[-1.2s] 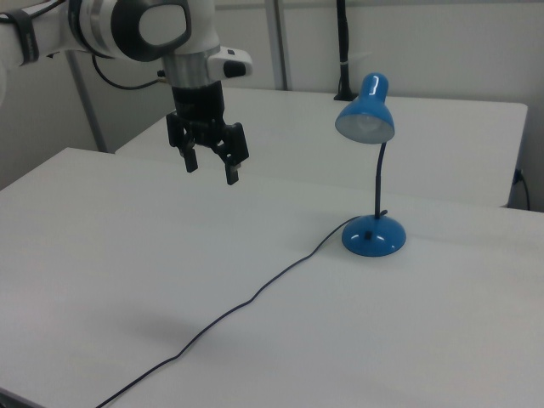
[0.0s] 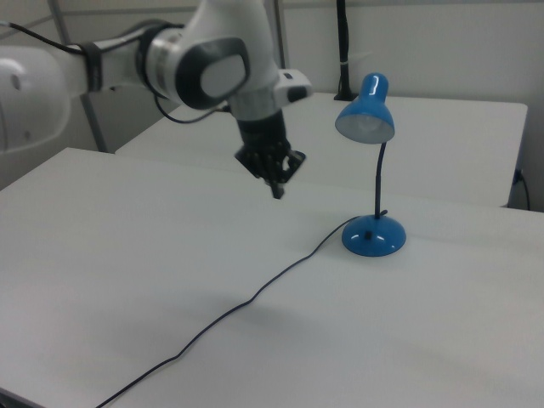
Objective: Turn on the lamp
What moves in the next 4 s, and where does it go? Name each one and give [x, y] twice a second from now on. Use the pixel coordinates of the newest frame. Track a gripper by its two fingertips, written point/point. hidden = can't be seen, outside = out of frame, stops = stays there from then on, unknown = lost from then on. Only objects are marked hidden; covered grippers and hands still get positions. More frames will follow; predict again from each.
gripper: [279, 194]/[277, 194] [349, 223]/[348, 223] [373, 231]/[373, 231] [372, 228]/[371, 228] [370, 231]/[370, 231] [371, 230]/[371, 230] [366, 212]/[366, 212] [293, 189]/[292, 188] [233, 196]/[210, 188]

